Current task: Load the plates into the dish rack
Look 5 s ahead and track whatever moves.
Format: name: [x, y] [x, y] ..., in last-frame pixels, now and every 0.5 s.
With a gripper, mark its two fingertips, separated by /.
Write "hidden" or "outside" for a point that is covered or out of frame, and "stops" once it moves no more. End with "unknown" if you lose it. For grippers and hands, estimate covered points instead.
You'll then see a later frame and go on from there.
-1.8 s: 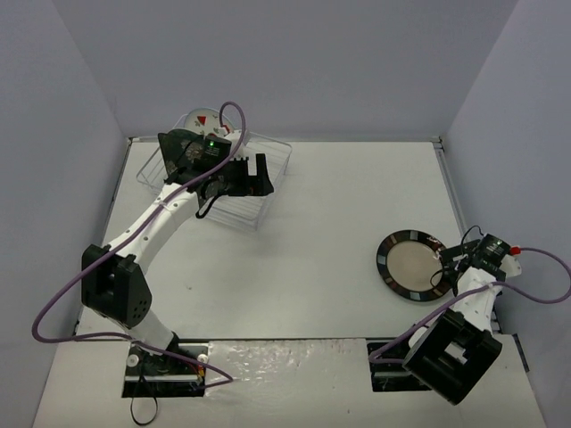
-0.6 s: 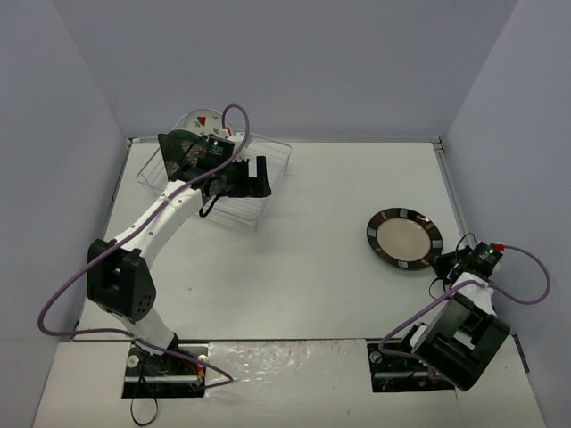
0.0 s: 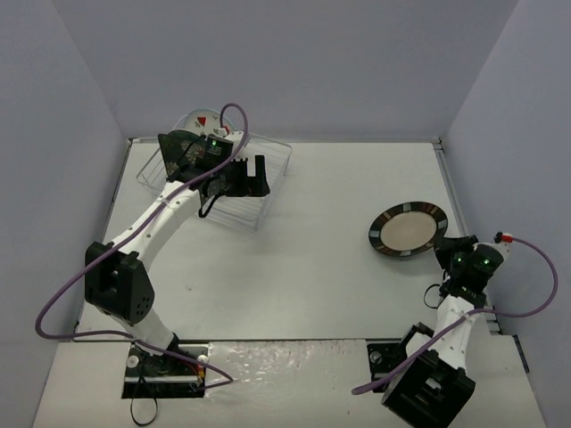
beige plate with dark striped rim: [408, 229] [405, 189] [346, 161] [327, 180] [351, 205] [358, 210] [358, 203] stops
robot's left gripper: [240, 190]/[269, 190] [236, 189]/[267, 190] [197, 194]/[229, 186] [200, 203]/[231, 194] [212, 198]/[241, 189] [224, 193]/[253, 188] [244, 188]/[274, 186] [264, 189]/[293, 191] [277, 189]/[305, 194] [300, 194]/[326, 200] [308, 205]/[332, 212]
robot's right gripper: [437, 237]/[438, 239] [436, 194]/[437, 196] [363, 121]/[365, 121] [346, 148]/[348, 149] [381, 166]/[382, 167] [388, 178]/[389, 179] [361, 202]/[362, 203] [349, 198]/[350, 199] [351, 199]/[352, 199] [387, 180]/[410, 197] [383, 209]/[400, 227]

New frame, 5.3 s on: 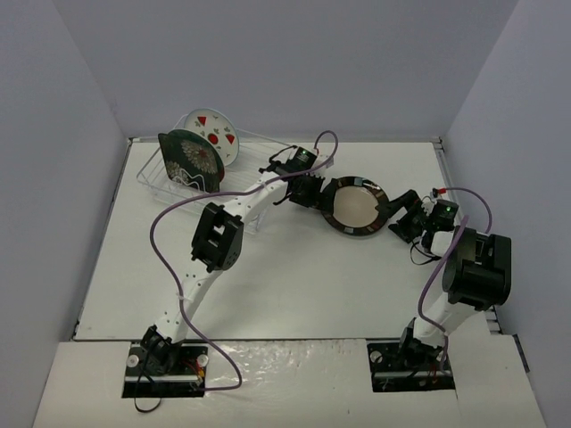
beige plate with dark striped rim: [355, 205] [353, 205] [350, 205] [352, 202] [370, 138] [316, 133] [311, 165] [291, 151] [277, 149] stops
robot's left gripper: [310, 208]/[333, 215] [314, 204]/[337, 211] [318, 201]/[340, 208] [314, 191]/[337, 199] [259, 149]/[291, 155] [184, 181]/[218, 173] [178, 187]/[212, 178] [175, 191]/[208, 179] [231, 170]/[254, 165] [249, 155]/[251, 154] [249, 152]/[250, 152]
robot's right gripper: [377, 208]/[390, 226] [367, 197]/[376, 211] [371, 211]/[372, 212] [375, 206]/[376, 208] [398, 139]/[400, 140] [337, 114]/[340, 113] [330, 148]/[332, 148] [313, 131]/[315, 131] [296, 129]/[298, 129] [296, 127]/[298, 127] [296, 133]/[298, 132]

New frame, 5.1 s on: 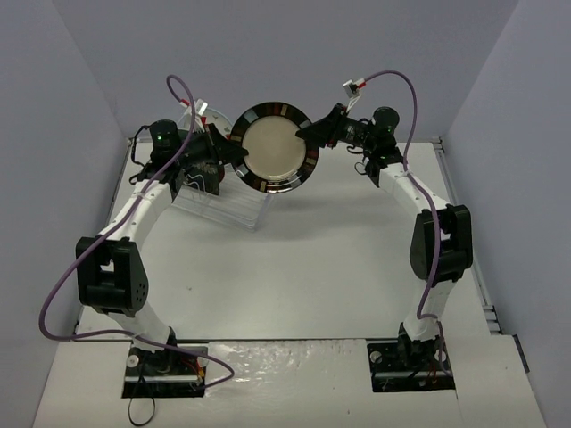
beige plate with dark striped rim: [274, 147] [271, 152] [270, 160] [265, 163] [259, 158] [220, 146] [198, 153] [188, 159] [182, 177] stops
robot's left gripper: [248, 151]/[249, 151] [246, 149]/[247, 149] [248, 148]/[250, 148] [234, 145]/[248, 143] [208, 152]/[235, 147] [111, 191]/[144, 166] [114, 228]/[144, 203] [115, 231]/[145, 206] [122, 230]/[152, 206] [127, 229]/[157, 206] [129, 228]/[159, 206]
robot's right gripper: [295, 134]/[297, 132] [293, 144]/[294, 141] [285, 156]/[287, 155] [281, 158]/[283, 156] [276, 151]/[279, 150] [233, 134]/[236, 131] [210, 151]/[213, 147] [196, 151]/[198, 146] [192, 169]/[194, 165] [189, 168]/[198, 157] [182, 169]/[202, 146]

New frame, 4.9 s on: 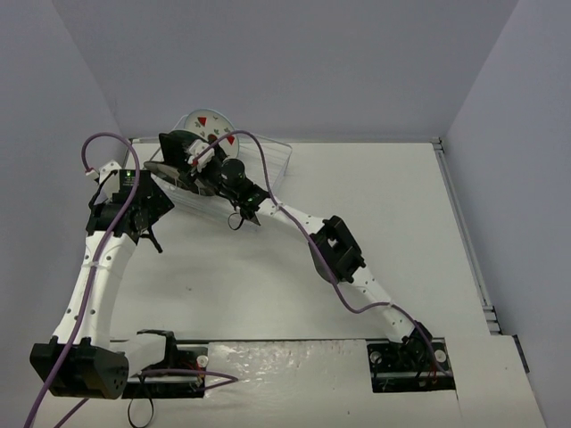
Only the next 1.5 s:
robot's right gripper: [180, 170]/[200, 147] [186, 153]/[203, 135] [196, 138]/[221, 118] [316, 111]/[351, 112]

